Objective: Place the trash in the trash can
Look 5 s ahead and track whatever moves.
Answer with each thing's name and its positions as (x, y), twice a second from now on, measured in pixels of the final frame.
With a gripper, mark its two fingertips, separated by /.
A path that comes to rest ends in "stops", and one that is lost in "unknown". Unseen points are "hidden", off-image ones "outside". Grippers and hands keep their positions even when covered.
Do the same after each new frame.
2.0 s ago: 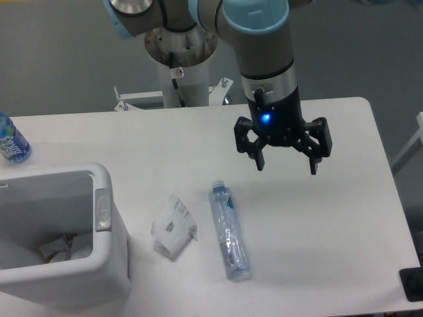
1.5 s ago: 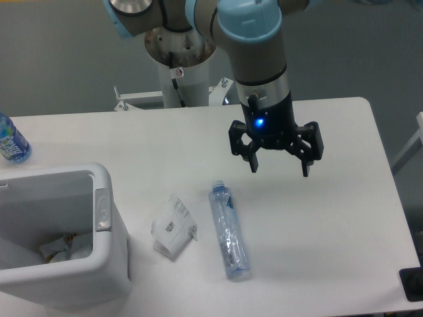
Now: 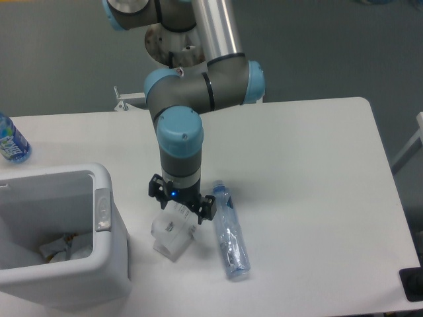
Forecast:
crumpled white wrapper: (174, 228) (173, 229) (173, 231) (172, 234) (174, 243) (167, 265) (118, 253) (49, 223) (71, 237) (73, 240) (72, 241)
gripper: (199, 220)/(166, 206) (188, 230)/(156, 216) (185, 235)/(157, 222) (173, 230)/(170, 229) (177, 243)/(174, 242) (200, 266)/(196, 266) (139, 241)/(135, 240) (79, 213)/(74, 211) (76, 221)/(26, 196) (115, 223)/(60, 203) (227, 232)/(174, 234)

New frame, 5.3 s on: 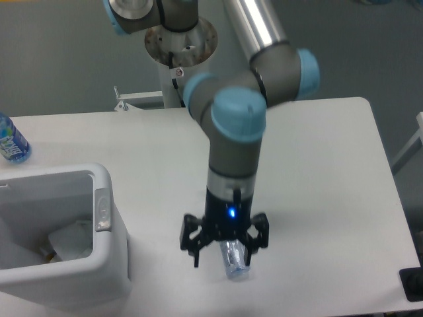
clear empty plastic bottle: (229, 232) (229, 232) (229, 232) (229, 232) (229, 232) (230, 232) (231, 231) (233, 232) (243, 239) (243, 244) (211, 240)
gripper: (247, 260)/(200, 261) (254, 269)/(213, 272) (259, 262)/(222, 266) (258, 262)/(221, 266) (258, 260)/(223, 264) (255, 261)/(227, 265) (254, 262)/(229, 265) (253, 262)/(230, 265) (264, 269)/(239, 272) (281, 280)/(249, 283) (264, 271)/(224, 271)

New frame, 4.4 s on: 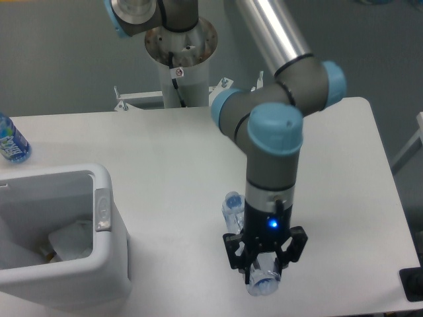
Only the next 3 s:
clear empty plastic bottle: (250, 245) (218, 241) (180, 241) (133, 246) (87, 251) (60, 255) (59, 255)
gripper: (275, 274)/(246, 277) (276, 280)/(238, 281) (182, 260)/(139, 256) (91, 260)/(44, 250) (78, 267)/(7, 251) (117, 261)/(46, 246) (247, 227)/(179, 226)

